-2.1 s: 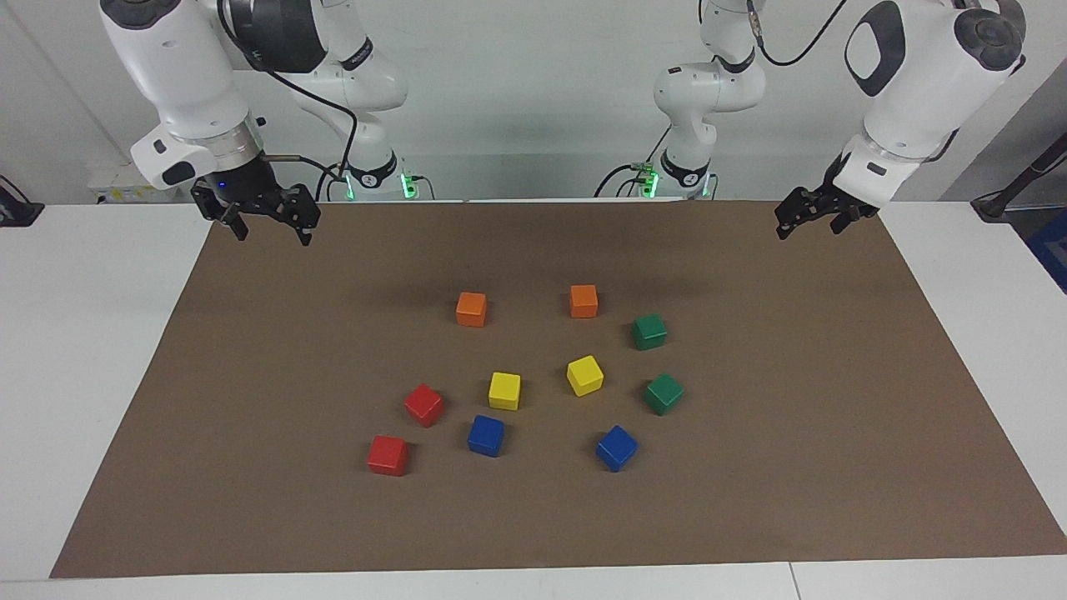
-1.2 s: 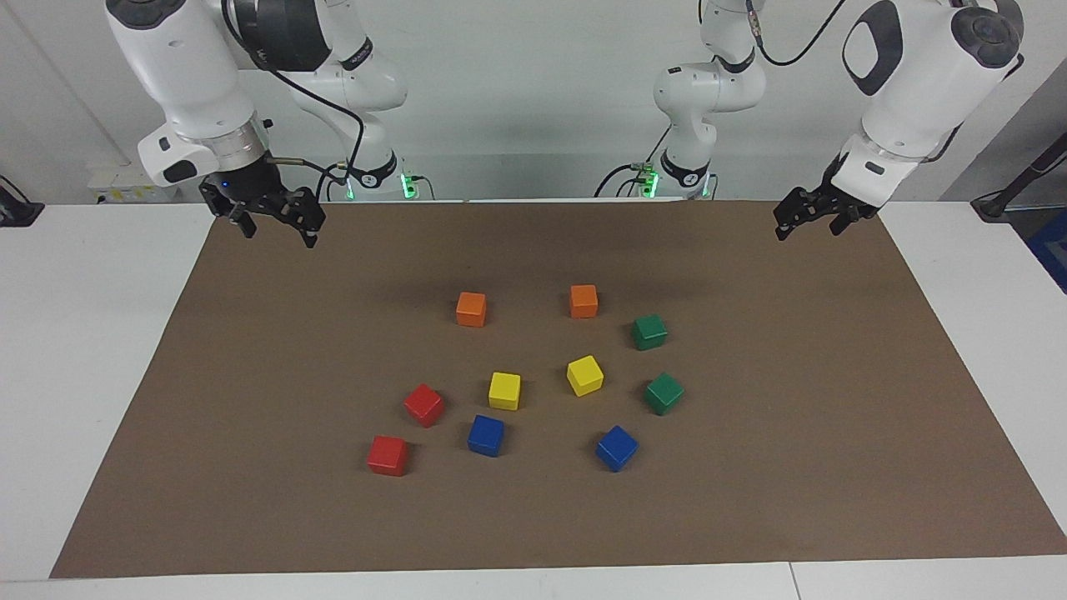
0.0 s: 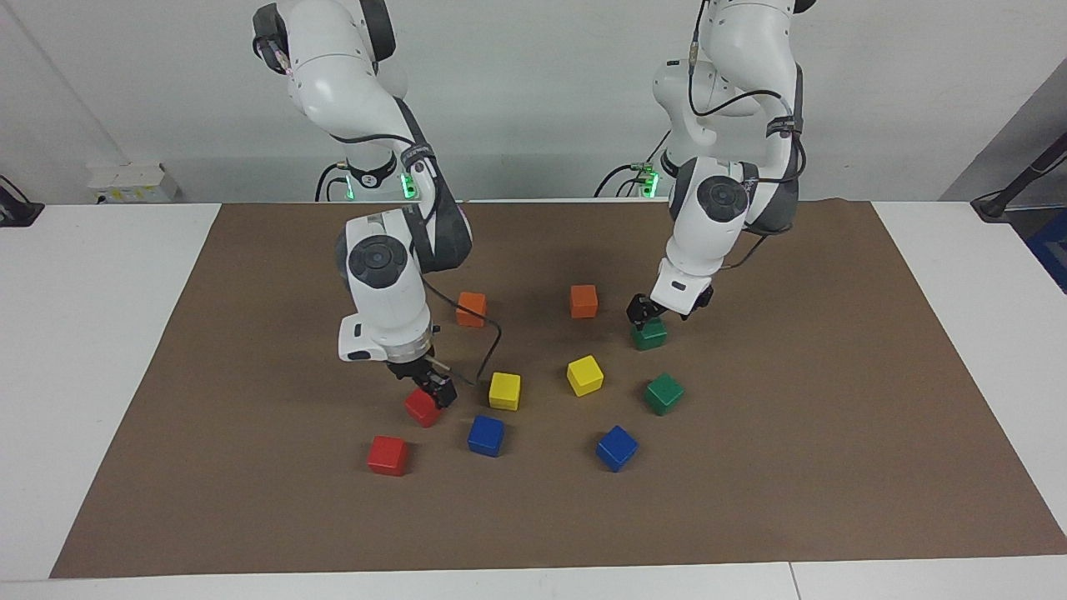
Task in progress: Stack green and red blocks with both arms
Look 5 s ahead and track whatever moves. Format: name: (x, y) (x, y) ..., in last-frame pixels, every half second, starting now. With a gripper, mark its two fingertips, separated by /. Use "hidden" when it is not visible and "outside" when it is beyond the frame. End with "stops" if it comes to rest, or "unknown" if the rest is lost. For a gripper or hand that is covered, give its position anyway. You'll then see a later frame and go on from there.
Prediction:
red block: (423, 405) (423, 407) (423, 408) (377, 392) (299, 364) (277, 372) (282, 383) stops
green block: (649, 332) (650, 332) (679, 335) (769, 350) (798, 366) stops
green block: (664, 393) (664, 393) (664, 393) (664, 393) (664, 393) (664, 393) (664, 393) (664, 393) (664, 393) (664, 393) (687, 385)
robot's left gripper: (641, 330)/(681, 319) (625, 339)/(663, 328) (667, 341)/(690, 334) (794, 353)/(819, 349) (791, 372)/(815, 368) (787, 372)/(811, 369) (786, 373)/(830, 362) (695, 409)/(726, 379) (664, 415)/(693, 386) (649, 413)/(677, 388) (677, 394)/(697, 380)
robot's right gripper: (404, 380)/(440, 407) (407, 394)/(443, 421) (410, 402)/(439, 424) (415, 406)/(435, 420) (303, 362)/(331, 368) (267, 378)/(294, 380) (273, 392)/(299, 394) (262, 387)/(311, 389) (316, 387)/(369, 394) (349, 438)/(400, 449) (358, 454)/(408, 463)

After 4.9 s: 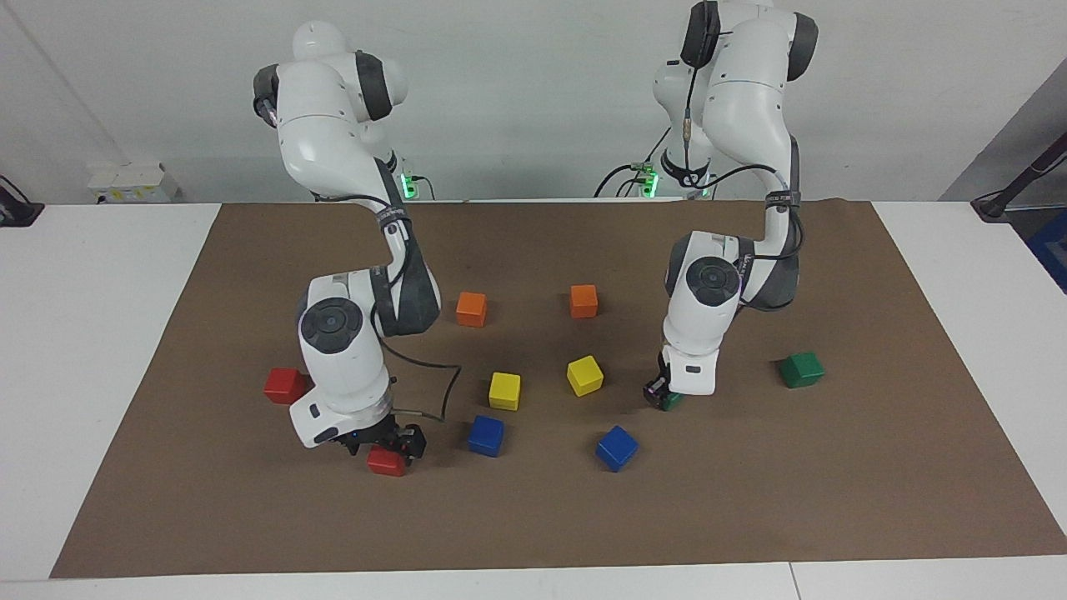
red block: (387, 455) (386, 454) (382, 447) (302, 392) (275, 373) stops
green block: (665, 392) (821, 344) (824, 352) (819, 355) stops
robot's left gripper: (667, 399)/(686, 384) (810, 351)/(837, 345) (808, 358)/(835, 355) (804, 361)/(830, 359) (801, 365)/(826, 363) (800, 365)/(826, 363) (799, 351)/(844, 347) (822, 271)/(871, 267) (812, 254)/(860, 251) (807, 256)/(854, 252) (813, 242)/(861, 237)
robot's right gripper: (357, 452)/(407, 462) (372, 459)/(406, 466) (369, 449)/(397, 455) (278, 390)/(307, 393) (266, 380)/(294, 384) (266, 378)/(299, 382) (259, 371)/(306, 377) (239, 293)/(295, 297) (241, 238)/(299, 242) stops

